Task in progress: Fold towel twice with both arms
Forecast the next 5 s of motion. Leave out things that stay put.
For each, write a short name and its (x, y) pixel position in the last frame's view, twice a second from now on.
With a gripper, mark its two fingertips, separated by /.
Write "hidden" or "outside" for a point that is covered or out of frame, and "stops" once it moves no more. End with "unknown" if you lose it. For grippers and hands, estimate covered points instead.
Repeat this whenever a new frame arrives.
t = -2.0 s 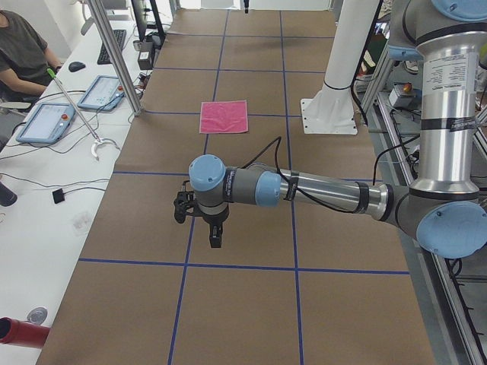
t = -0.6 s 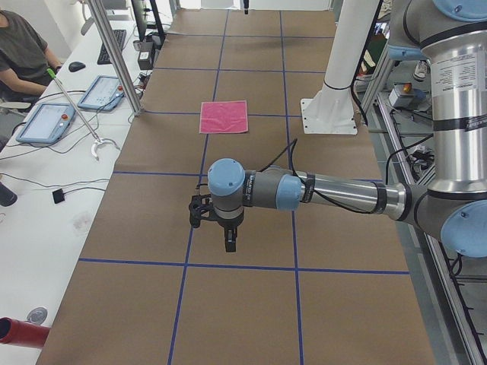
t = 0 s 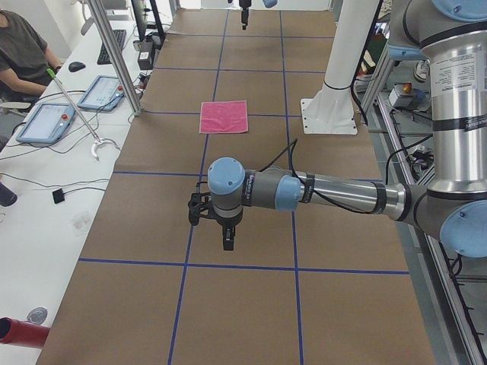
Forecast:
robot's left gripper: (229, 245)/(231, 219) (225, 242)/(228, 216) (222, 239)/(226, 213) (221, 236)/(226, 211) (222, 234)/(226, 209) (222, 234)/(227, 208) (222, 234)/(227, 208) (222, 233)/(227, 208) (223, 232)/(227, 207) (223, 232)/(227, 207) (224, 228)/(227, 203)
robot's right gripper: (244, 31)/(246, 27) (239, 51)/(245, 49) (242, 72)/(249, 70) (242, 90)/(250, 86) (240, 100)/(248, 95) (240, 103)/(247, 99) (241, 105)/(246, 101) (243, 104)/(245, 102) (243, 103)/(244, 102) stops

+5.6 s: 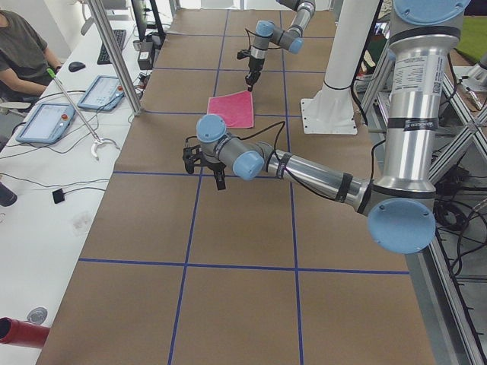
robot's left gripper: (221, 185)/(218, 164) (232, 145)/(225, 128) (245, 131)/(238, 116) (251, 127)/(246, 116) (254, 127)/(249, 118) (255, 128)/(250, 119) (254, 128)/(250, 120) (255, 128)/(252, 121) (255, 127)/(253, 122) (254, 124)/(254, 124) (253, 118)/(253, 118)

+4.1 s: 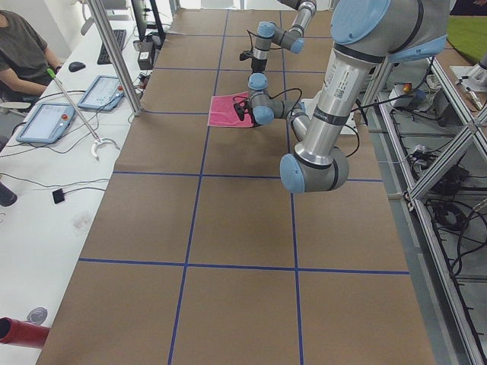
robot's left gripper: (255, 126)/(253, 123) (253, 123)/(253, 123) (254, 116)/(254, 116) (256, 108)/(256, 108) (242, 111)/(242, 111) (226, 114)/(226, 114) (221, 118)/(221, 118) (218, 119)/(218, 119) (218, 120)/(217, 118) (220, 121)/(214, 112) (218, 115)/(211, 106)
robot's right gripper: (252, 92)/(252, 92) (252, 92)/(252, 92) (253, 90)/(253, 90) (255, 87)/(255, 87) (245, 85)/(245, 85) (231, 86)/(231, 86) (226, 89)/(227, 89) (225, 90)/(226, 90) (223, 90)/(226, 89) (221, 90)/(228, 87) (227, 92)/(235, 90)

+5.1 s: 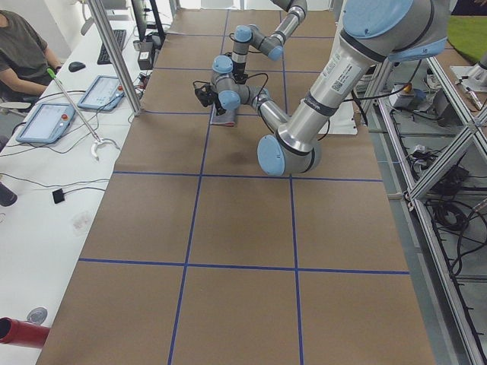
pink and grey towel: (224, 109) (224, 109) (224, 109) (224, 109) (229, 109) (234, 108) (245, 109) (254, 110) stops
robot's left gripper: (217, 115)/(211, 105) (218, 113)/(211, 103) (218, 113)/(211, 103) (218, 113)/(211, 103) (218, 113)/(211, 103) (219, 112)/(212, 102) (220, 111)/(213, 101) (222, 112)/(215, 102) (234, 118)/(227, 108) (245, 124)/(240, 117) (247, 125)/(244, 118)
robot's right gripper: (229, 94)/(237, 92) (230, 95)/(239, 94) (231, 96)/(240, 95) (235, 96)/(237, 96) (237, 94)/(237, 94) (250, 93)/(250, 93) (265, 99)/(265, 99) (273, 101)/(275, 100) (259, 92)/(269, 91) (240, 85)/(253, 84) (239, 85)/(253, 84)

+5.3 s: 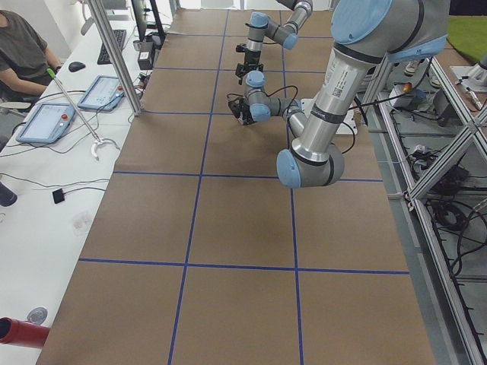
pink and grey towel: (256, 110) (256, 110) (250, 111) (242, 112) (234, 113) stops
robot's left gripper: (247, 124)/(244, 119) (247, 124)/(244, 121) (245, 121)/(245, 121) (231, 118)/(231, 118) (215, 113)/(215, 113) (219, 118)/(214, 108) (230, 124)/(225, 116) (242, 121)/(238, 115) (251, 123)/(247, 117) (254, 123)/(250, 118) (253, 122)/(251, 119)
robot's right gripper: (240, 85)/(253, 84) (240, 85)/(254, 84) (241, 85)/(254, 84) (241, 85)/(254, 84) (241, 85)/(254, 84) (240, 84)/(254, 83) (239, 84)/(252, 83) (239, 84)/(252, 83) (236, 81)/(249, 80) (228, 76)/(242, 75) (227, 75)/(240, 74)

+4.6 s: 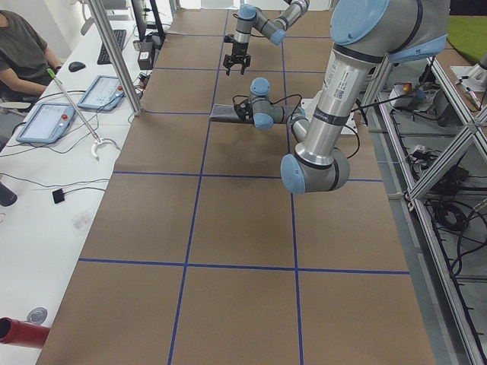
pink and grey towel: (233, 113) (233, 113) (232, 113) (229, 112) (225, 110) (217, 112) (211, 113) stops
robot's left gripper: (254, 123)/(251, 118) (253, 122)/(252, 120) (253, 116)/(253, 116) (246, 109)/(246, 108) (227, 101)/(227, 100) (210, 103)/(210, 103) (199, 106)/(194, 99) (194, 102)/(184, 88) (197, 115)/(186, 101) (197, 126)/(185, 111) (195, 127)/(183, 113)
robot's right gripper: (228, 75)/(241, 75) (227, 75)/(240, 74) (227, 75)/(240, 74) (227, 76)/(240, 74) (227, 75)/(240, 74) (227, 76)/(240, 74) (227, 77)/(240, 75) (226, 79)/(238, 77) (217, 88)/(230, 86) (210, 97)/(220, 94) (208, 102)/(211, 96)

